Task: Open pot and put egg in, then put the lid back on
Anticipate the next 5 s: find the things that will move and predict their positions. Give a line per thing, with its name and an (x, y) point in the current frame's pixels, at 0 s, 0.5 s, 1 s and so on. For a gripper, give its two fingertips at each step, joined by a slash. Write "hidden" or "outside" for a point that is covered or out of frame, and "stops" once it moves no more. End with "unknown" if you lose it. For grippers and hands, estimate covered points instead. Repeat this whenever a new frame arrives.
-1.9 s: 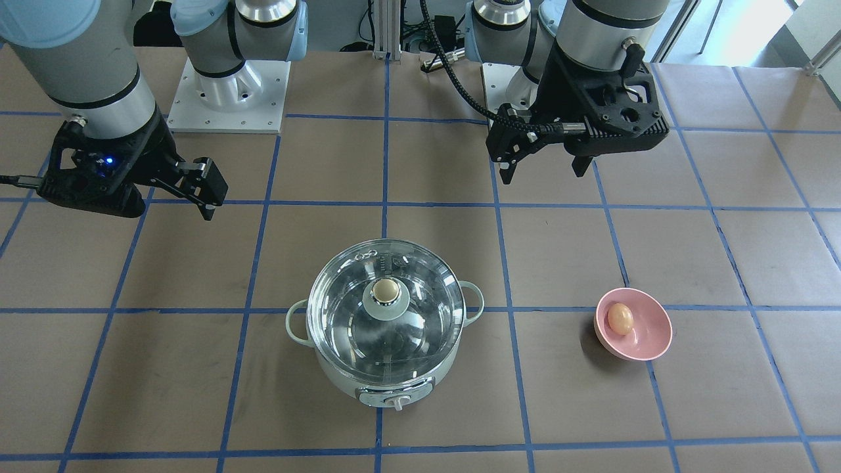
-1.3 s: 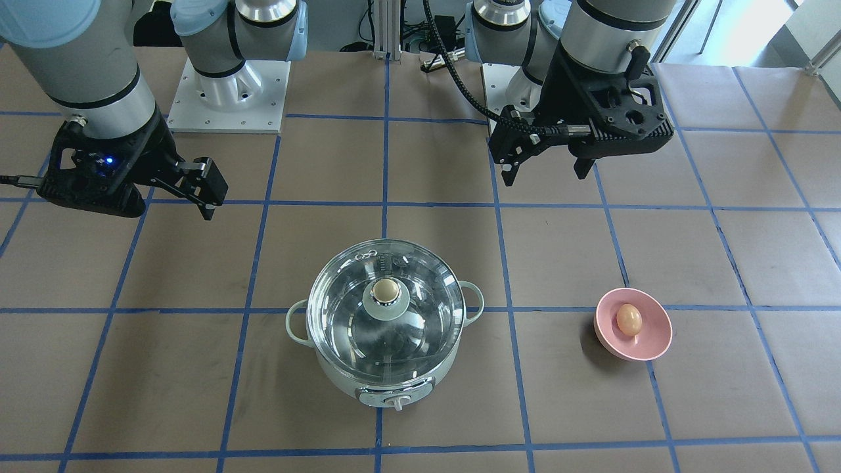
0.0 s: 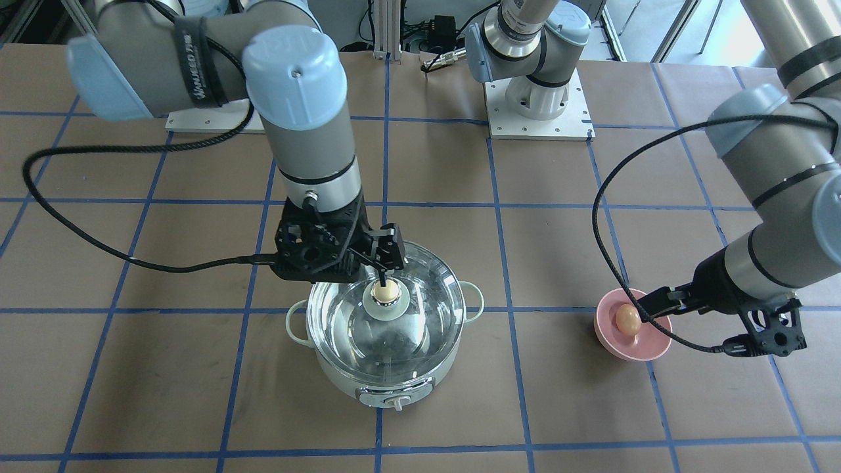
glass pot lid with knob: (386, 307) (386, 307) (386, 307) (384, 304) (365, 298) (292, 283) (219, 268) (161, 256) stops
robot's left gripper: (694, 308)/(643, 316) (673, 331)/(626, 339) (660, 330)/(615, 338) (659, 317)/(613, 321) (653, 315)/(607, 318) (650, 316)/(605, 318) (649, 316)/(604, 318) (646, 318)/(601, 319) (638, 319)/(603, 319) (629, 320)/(608, 319) (647, 316)/(624, 315)
robot's right gripper: (380, 284)/(317, 281) (417, 295)/(358, 292) (416, 299)/(363, 295) (405, 299)/(374, 298) (390, 278)/(358, 278) (292, 250)/(256, 250) (187, 243)/(149, 242) (175, 238)/(137, 236) stops

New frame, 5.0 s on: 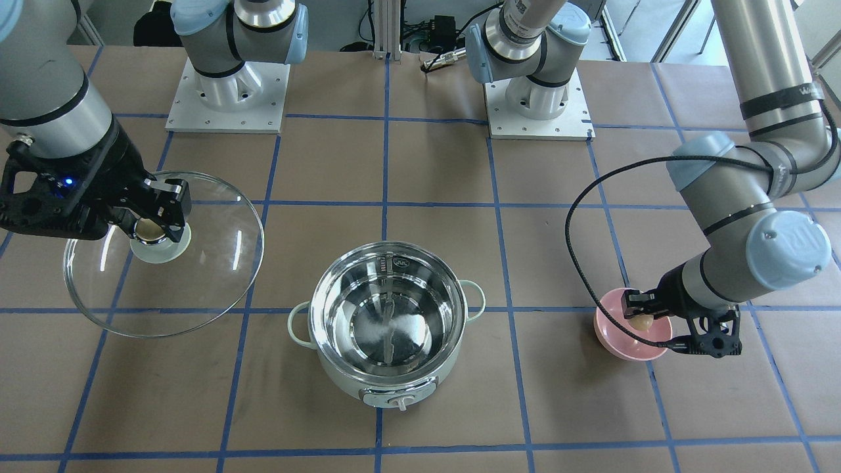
glass pot lid with knob: (164, 255) (165, 254) (166, 254) (166, 254) (167, 254) (167, 254) (167, 254) (167, 253) (193, 257) (251, 269) (326, 283)
brown egg: (639, 317) (554, 305) (480, 299) (443, 314) (406, 329) (388, 336) (393, 335) stops
robot's left gripper: (649, 315)/(625, 314) (596, 298)/(569, 299) (475, 298)/(446, 297) (401, 321)/(374, 320) (397, 326)/(372, 326) (399, 327)/(372, 326) (412, 324)/(360, 323) (413, 307)/(360, 307) (440, 220)/(381, 220) (479, 150)/(419, 150) (545, 147)/(484, 144)
robot's right gripper: (177, 238)/(139, 235) (177, 238)/(139, 234) (178, 237)/(140, 234) (179, 237)/(142, 234) (179, 237)/(142, 234) (179, 237)/(142, 234) (179, 237)/(142, 234) (179, 237)/(141, 234) (184, 236)/(147, 233) (260, 250)/(225, 249) (344, 265)/(311, 263)

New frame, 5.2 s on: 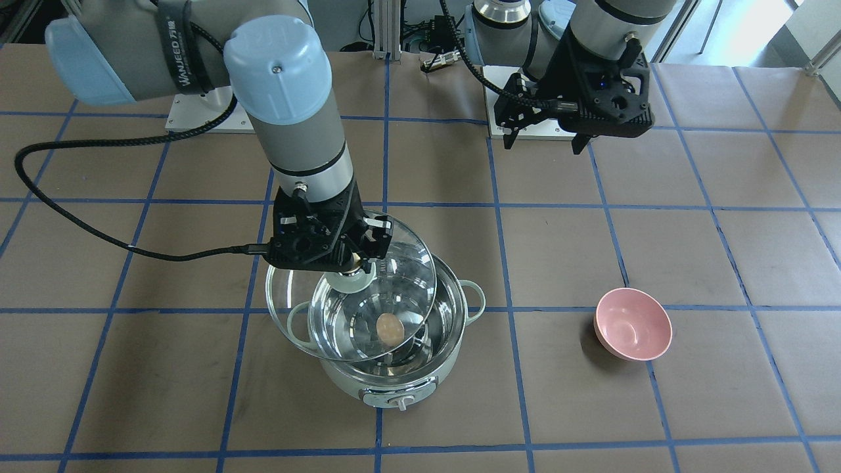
glass pot lid with knob: (351, 288) (375, 295) (389, 300) (390, 304) stops
robot's left gripper: (571, 150)/(509, 145) (608, 153)/(542, 147) (622, 163)/(553, 157) (627, 176)/(556, 170) (616, 174)/(548, 171) stops
robot's right gripper: (366, 271)/(333, 269) (399, 281)/(367, 279) (404, 292)/(373, 290) (405, 293)/(375, 292) (405, 294)/(374, 293) (405, 294)/(374, 293) (405, 296)/(374, 295) (405, 299)/(374, 299) (408, 296)/(368, 296) (398, 277)/(337, 277) (312, 237)/(244, 238)

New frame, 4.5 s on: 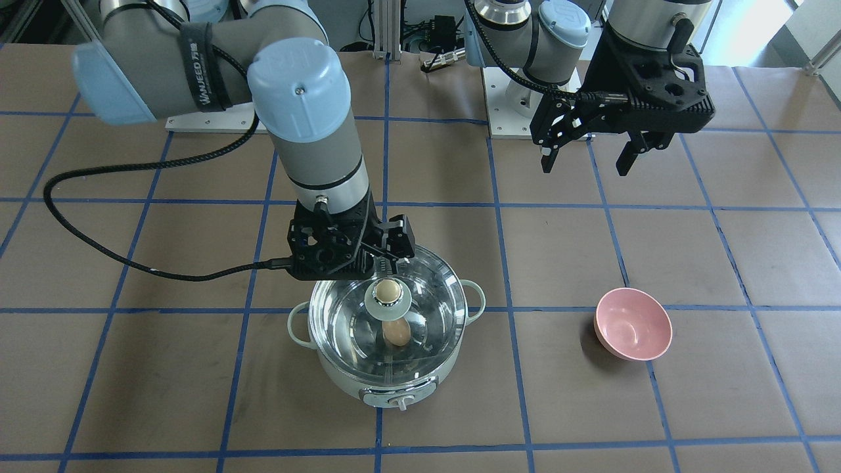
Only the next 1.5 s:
robot's right gripper: (395, 274)/(334, 275) (306, 233)/(237, 234) (233, 192)/(159, 189) (230, 190)/(156, 187)

